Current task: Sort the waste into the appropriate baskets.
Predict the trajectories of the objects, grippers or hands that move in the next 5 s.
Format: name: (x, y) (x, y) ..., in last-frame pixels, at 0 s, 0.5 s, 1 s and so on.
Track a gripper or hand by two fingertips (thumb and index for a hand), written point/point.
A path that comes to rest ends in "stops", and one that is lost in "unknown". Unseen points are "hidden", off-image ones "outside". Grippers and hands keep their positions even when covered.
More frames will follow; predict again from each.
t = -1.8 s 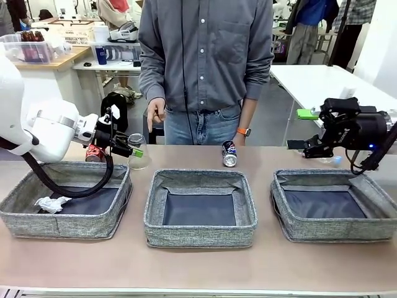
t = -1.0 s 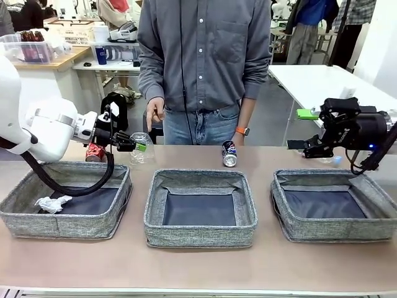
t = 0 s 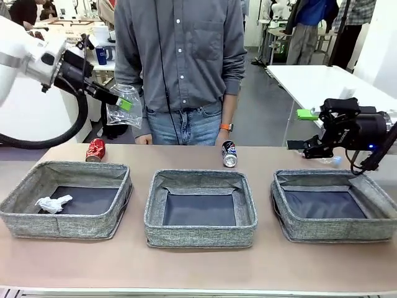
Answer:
clear plastic cup: (125, 106) (123, 109) (122, 108) (155, 110) (195, 101) (202, 74) (202, 64) stops
hand on the left: (150, 147)/(145, 155) (146, 150)/(141, 157) outside outside outside (173, 150)/(169, 159) outside outside outside outside outside
hand on the right: (215, 148)/(220, 157) (214, 148)/(218, 157) (216, 148)/(220, 158) (226, 150)/(230, 159) (236, 152)/(239, 161) (238, 152)/(242, 161) (233, 151)/(237, 160) (229, 150)/(233, 159) (231, 144)/(234, 151) (249, 134)/(255, 142) (278, 129)/(295, 140)
robot's left gripper: (130, 108)/(130, 107) (129, 111)/(128, 110) (124, 110)/(123, 110) (162, 102)/(158, 102) (210, 98)/(206, 99) (214, 64)/(208, 65) stops
robot's right gripper: (287, 144)/(297, 114) (287, 144)/(297, 114) (287, 144)/(297, 114) (289, 143)/(300, 113) (310, 140)/(320, 111) (304, 142)/(314, 113) stops

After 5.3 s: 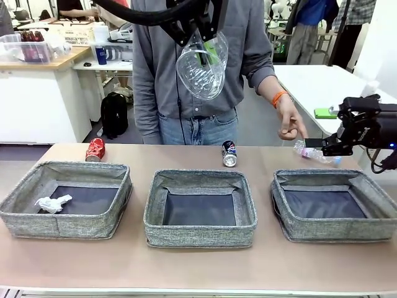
clear plastic cup: (202, 65) (244, 101) (286, 137) (320, 166) (322, 168) (324, 170) (318, 193) (317, 202) stops
hand on the right: (283, 132)/(308, 142) outside outside outside outside (285, 136)/(308, 145) (284, 136)/(306, 145) (272, 128)/(290, 136) (246, 131)/(256, 139) (223, 148)/(227, 157) (224, 148)/(228, 157)
robot's left gripper: (215, 63)/(209, 64) (216, 64)/(211, 66) (290, 123)/(284, 124) (327, 154)/(322, 155) (332, 161)/(327, 161) (337, 163)/(323, 162) (342, 160)/(318, 159) (351, 152)/(314, 152) (301, 140)/(263, 144) (201, 128)/(173, 145) (146, 113)/(134, 146)
robot's right gripper: (304, 142)/(314, 113) (306, 142)/(316, 114) outside outside outside outside outside outside outside (312, 138)/(319, 107) (254, 139)/(256, 105)

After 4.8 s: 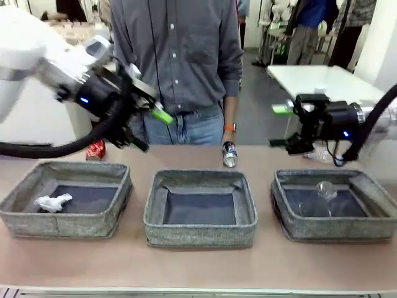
hand on the right: (223, 148)/(227, 157) (226, 149)/(230, 158) (229, 150)/(233, 159) (233, 151)/(236, 160) (247, 143)/(248, 150) (263, 133)/(271, 138) (274, 126)/(294, 130) (274, 126)/(293, 131) (274, 125)/(293, 133) stops
robot's left gripper: (167, 121)/(148, 148) (112, 113)/(111, 150) (118, 119)/(115, 155) stops
robot's right gripper: (265, 143)/(268, 111) (265, 130)/(268, 94) (263, 133)/(266, 97) (262, 133)/(265, 97) (262, 133)/(265, 97) (262, 133)/(265, 97) (262, 133)/(265, 97) (264, 135)/(265, 100) (289, 152)/(270, 135) (322, 139)/(298, 139) (322, 141)/(300, 144)

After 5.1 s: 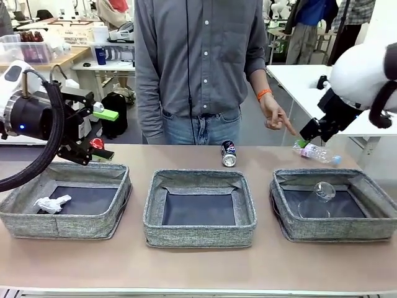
clear plastic bottle with blue cap: (317, 153) (317, 153) (318, 153) (318, 154) (317, 154) (316, 154) (315, 154) (317, 147) (318, 127) (305, 111) (284, 102)
hand on the right: (274, 126)/(295, 135) (273, 127)/(294, 137) (272, 127)/(294, 137) (272, 127)/(294, 137) (271, 127)/(293, 137) (271, 127)/(292, 137) (271, 127)/(292, 137) (269, 127)/(290, 136) (248, 138)/(258, 147) (231, 146)/(236, 154) (226, 146)/(230, 155)
robot's right gripper: (323, 140)/(303, 145) (324, 139)/(311, 148) (313, 144)/(303, 154) (313, 144)/(302, 154) (314, 148)/(303, 157) (310, 154)/(305, 158) (308, 154)/(306, 156) (310, 150)/(307, 152) (321, 126)/(315, 125) (302, 119)/(295, 119) (294, 116)/(287, 116)

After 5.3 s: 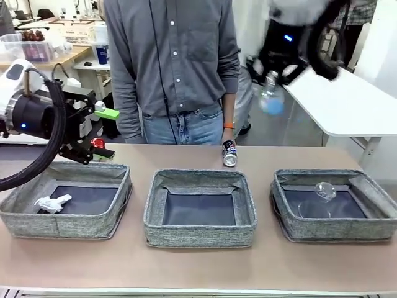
clear plastic bottle with blue cap: (271, 96) (227, 67) (213, 43) (211, 42) (210, 42) (210, 42) (210, 42) (210, 42) (210, 42) (210, 42) (231, 58)
hand on the right: (223, 147)/(227, 155) (227, 148)/(231, 157) (232, 150)/(235, 159) (234, 151)/(238, 161) (236, 152)/(239, 161) (235, 151)/(239, 160) (240, 138)/(243, 145) (262, 120)/(276, 125) (285, 126)/(314, 137) (284, 137)/(313, 150) (285, 136)/(314, 149)
robot's right gripper: (268, 98)/(259, 97) (226, 72)/(216, 70) (215, 48)/(205, 45) (214, 51)/(204, 49) (214, 51)/(204, 49) (214, 51)/(204, 49) (214, 51)/(204, 49) (214, 51)/(204, 49) (214, 51)/(204, 49) (214, 51)/(204, 49) (220, 58)/(210, 56)

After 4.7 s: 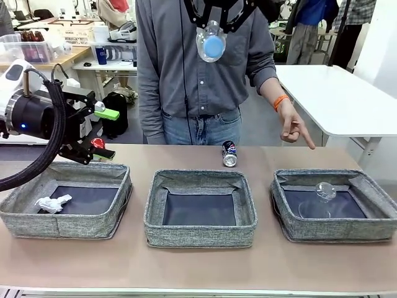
clear plastic cup: (317, 202) (317, 202) (317, 202) (317, 202) (317, 202) (317, 202) (319, 202) (323, 201) (327, 201) stops
clear plastic bottle with blue cap: (210, 42) (245, 68) (299, 107) (308, 145) (315, 163) (320, 168) (319, 177) (310, 192) (301, 207) stops
hand on the right: (285, 136)/(314, 149) (285, 135)/(314, 148) (285, 135)/(313, 148) (285, 135)/(314, 148) (287, 135)/(315, 148) (287, 135)/(315, 148) (285, 135)/(313, 147) (283, 133)/(307, 143) (280, 132)/(301, 140) (256, 139)/(270, 147) (232, 146)/(239, 155)
robot's right gripper: (214, 51)/(204, 49) (240, 73)/(230, 71) (298, 111)/(289, 109) (306, 147)/(298, 145) (315, 165)/(306, 164) (323, 170)/(309, 167) (330, 173)/(306, 167) (337, 172)/(302, 164) (327, 165)/(292, 154) (258, 127)/(235, 97) (262, 140)/(252, 101)

